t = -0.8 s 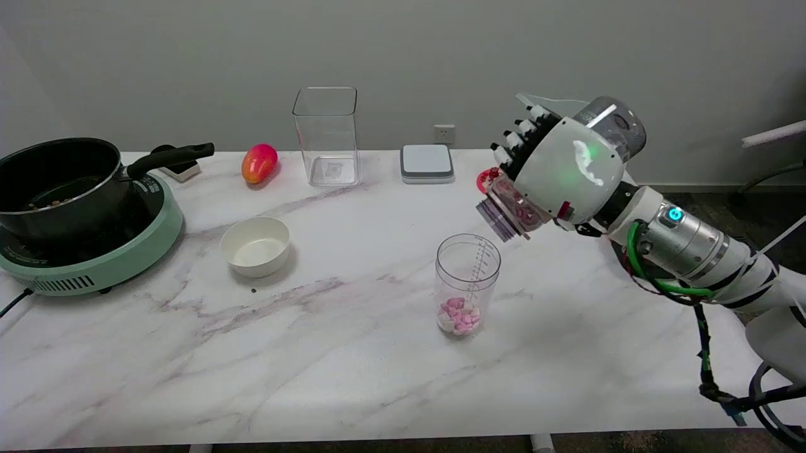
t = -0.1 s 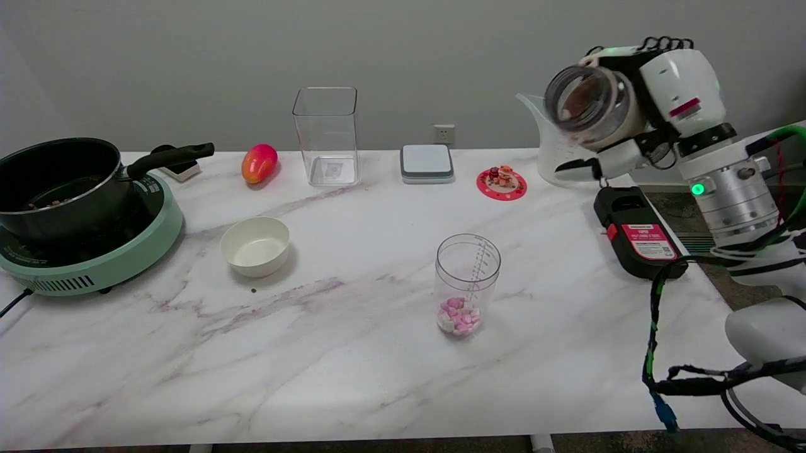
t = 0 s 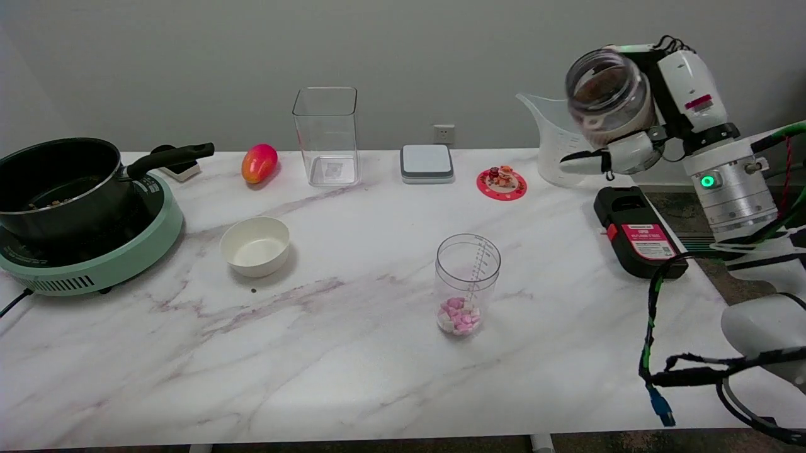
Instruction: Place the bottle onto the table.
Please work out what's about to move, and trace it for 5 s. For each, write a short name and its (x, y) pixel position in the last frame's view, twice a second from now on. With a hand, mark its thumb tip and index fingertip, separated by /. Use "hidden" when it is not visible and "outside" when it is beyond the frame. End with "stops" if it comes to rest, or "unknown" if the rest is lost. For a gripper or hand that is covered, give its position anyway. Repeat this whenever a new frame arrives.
translucent bottle with beige sleeve: (613, 101) (595, 124) (557, 136) (516, 148) (492, 164) (476, 177) (478, 182) (480, 184) (482, 187) (487, 191) (492, 193)
white five-fingered robot hand: (562, 165)/(596, 55) (560, 150)/(574, 92) (531, 149)/(534, 110) (491, 158)/(492, 125) (463, 176)/(473, 138) (445, 192)/(462, 149) (445, 198)/(463, 154) (448, 196)/(464, 155) (452, 195)/(466, 156) (460, 209)/(467, 158) (473, 218)/(481, 161)

